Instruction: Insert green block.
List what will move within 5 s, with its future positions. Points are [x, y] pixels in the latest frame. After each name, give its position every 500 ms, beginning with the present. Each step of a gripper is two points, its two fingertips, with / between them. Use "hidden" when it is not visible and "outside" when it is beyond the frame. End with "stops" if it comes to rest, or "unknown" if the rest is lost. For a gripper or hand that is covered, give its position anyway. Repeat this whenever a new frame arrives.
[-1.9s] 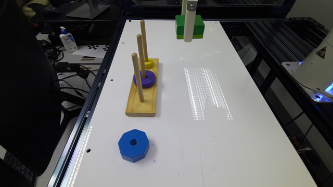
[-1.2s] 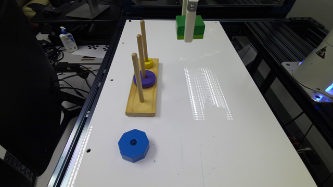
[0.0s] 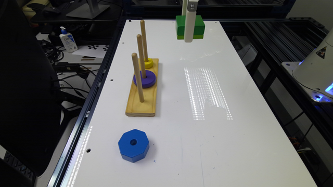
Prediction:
green block: [190, 28] [190, 28] [188, 27] [177, 29] [169, 31] [158, 34] [147, 35] [140, 36] [139, 37] [139, 39] [139, 45]
white robot gripper: [188, 41]/[183, 28] [188, 41]/[183, 28] [186, 41]/[181, 27] [175, 43]/[171, 29] [167, 45]/[165, 30] [156, 48]/[156, 33] [145, 50]/[147, 34] [138, 50]/[143, 35] [137, 52]/[142, 36] [136, 54]/[142, 38] [136, 60]/[142, 44]

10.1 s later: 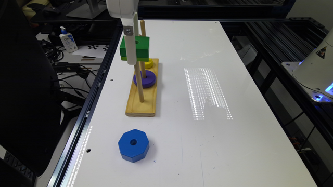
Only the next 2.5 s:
green block: [135, 49] [135, 53] [135, 56] [135, 59] [136, 67] [137, 73]
white robot gripper: [132, 64]/[138, 48] [133, 68]/[138, 52] [133, 71]/[139, 55] [133, 74]/[139, 58] [134, 82]/[140, 65] [135, 88]/[140, 71]

